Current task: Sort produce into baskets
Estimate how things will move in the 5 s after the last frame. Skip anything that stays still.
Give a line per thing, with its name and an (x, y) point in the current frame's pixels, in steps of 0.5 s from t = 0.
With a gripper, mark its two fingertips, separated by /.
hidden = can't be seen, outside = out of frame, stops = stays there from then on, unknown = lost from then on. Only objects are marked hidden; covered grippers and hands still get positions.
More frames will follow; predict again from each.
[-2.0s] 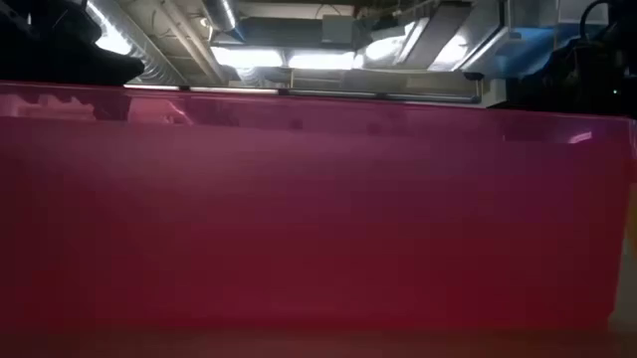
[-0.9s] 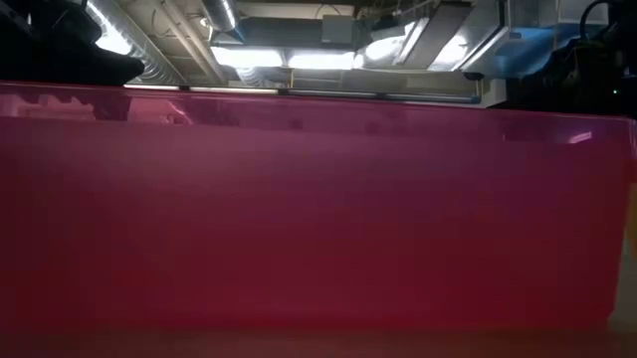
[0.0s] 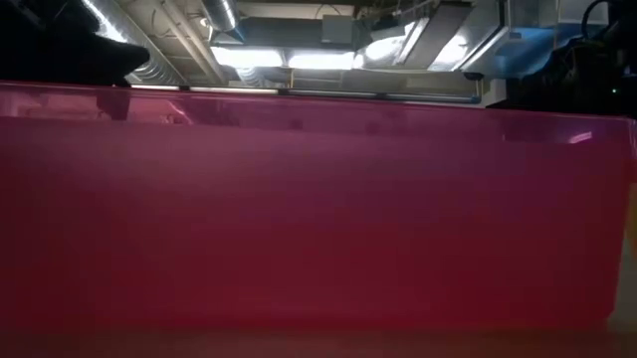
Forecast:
robot's left gripper: (148, 53)/(147, 53) (162, 44)/(162, 43) (167, 48)/(167, 48) stops
robot's right gripper: (487, 112)/(487, 112) (486, 106)/(486, 106) (483, 97)/(483, 97) (456, 85)/(456, 85) (405, 85)/(405, 86) (380, 109)/(379, 121) (365, 156)/(356, 156) (367, 200)/(353, 192) (361, 218)/(347, 207) (358, 210)/(352, 206) (390, 135)/(386, 137)

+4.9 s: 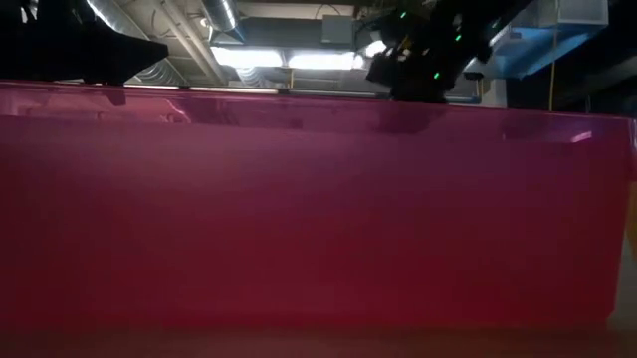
robot's right gripper: (376, 146)/(372, 148) (461, 128)/(456, 135) (488, 181)/(485, 185) (496, 216)/(494, 214) (496, 207)/(492, 206) (494, 162)/(494, 157) (509, 167)/(515, 161) (516, 182)/(524, 175) (528, 204)/(538, 195) (531, 221)/(542, 210) (537, 223)/(544, 214)

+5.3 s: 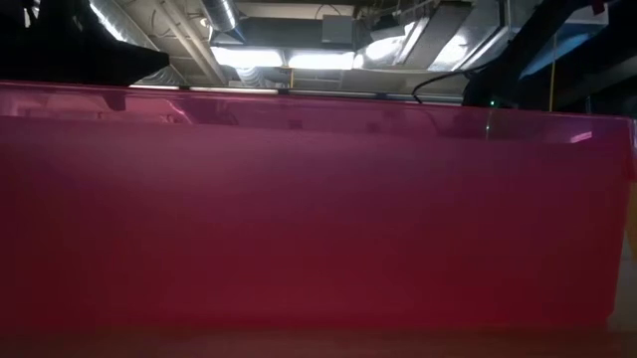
robot's right gripper: (538, 220)/(542, 214) (520, 188)/(527, 184) (501, 145)/(506, 149) (508, 134)/(509, 139) (550, 192)/(548, 193) (546, 206)/(549, 205) (534, 210)/(538, 208) (520, 171)/(526, 168) (501, 156)/(516, 147) (493, 178)/(515, 171) (494, 207)/(517, 200)

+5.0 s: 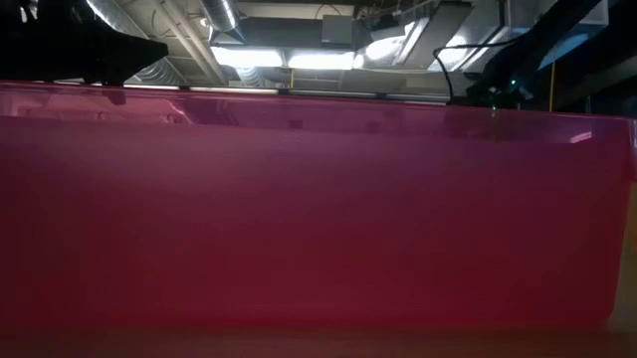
robot's left gripper: (167, 49)/(167, 48) (167, 49)/(167, 48) (167, 50)/(167, 49) (167, 50)/(167, 49) (167, 50)/(167, 49) (167, 50)/(167, 49) (167, 49)/(167, 49) (167, 49)/(167, 49) (168, 53)/(168, 52) (169, 58)/(166, 44) (177, 30)/(172, 14)
robot's right gripper: (494, 207)/(517, 200) (495, 218)/(518, 210) (497, 225)/(513, 220) (488, 197)/(502, 195) (501, 165)/(513, 167) (530, 162)/(538, 165) (551, 208)/(562, 207) (553, 228)/(563, 224) (532, 195)/(542, 193) (465, 144)/(477, 150) (423, 117)/(432, 125)

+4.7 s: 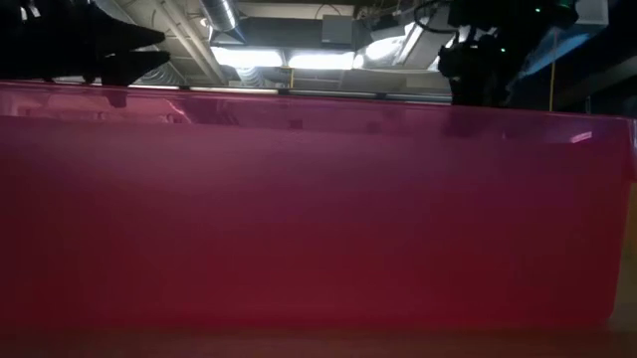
robot's left gripper: (169, 52)/(164, 36) (191, 26)/(187, 13) outside (202, 29)/(188, 13) (148, 128)/(135, 123) (96, 162)/(82, 163) (56, 196)/(38, 205) (45, 208)/(26, 220) (52, 210)/(31, 221) (52, 209)/(37, 216) (107, 176)/(96, 176)
robot's right gripper: (443, 132)/(453, 139) (422, 116)/(430, 124) (418, 112)/(427, 122) (419, 111)/(426, 122) (420, 112)/(427, 123) (423, 114)/(430, 125) (427, 118)/(434, 128) (432, 121)/(438, 131) (435, 125)/(441, 134) (435, 125)/(441, 134) (433, 120)/(439, 132)

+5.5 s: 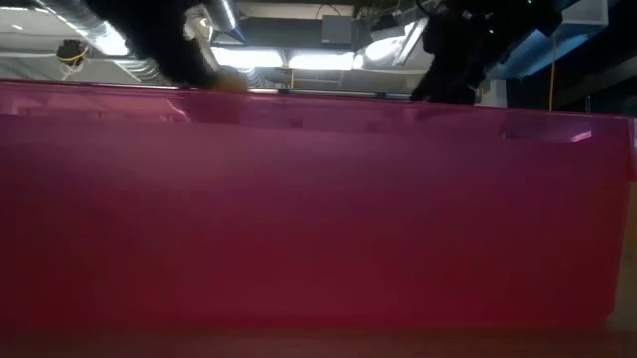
yellow lemon: (221, 100) (278, 53) (311, 38) (331, 30) (331, 31) (336, 38) (370, 52) (439, 75) hidden hidden hidden
robot's left gripper: (224, 90)/(218, 82) (286, 46)/(285, 37) (319, 30)/(321, 18) (322, 27)/(325, 15) (322, 30)/(325, 17) (319, 40)/(323, 26) (290, 70)/(292, 52) (280, 84)/(282, 67) (280, 79)/(281, 62) stops
robot's right gripper: (412, 94)/(416, 113) (382, 13)/(376, 46) outside/(344, 13) outside/(320, 33) (324, 5)/(321, 26) (324, 13)/(322, 35) (352, 26)/(351, 45) (453, 79)/(454, 87) (503, 131)/(507, 132) (517, 184)/(519, 188) (517, 202)/(519, 203)

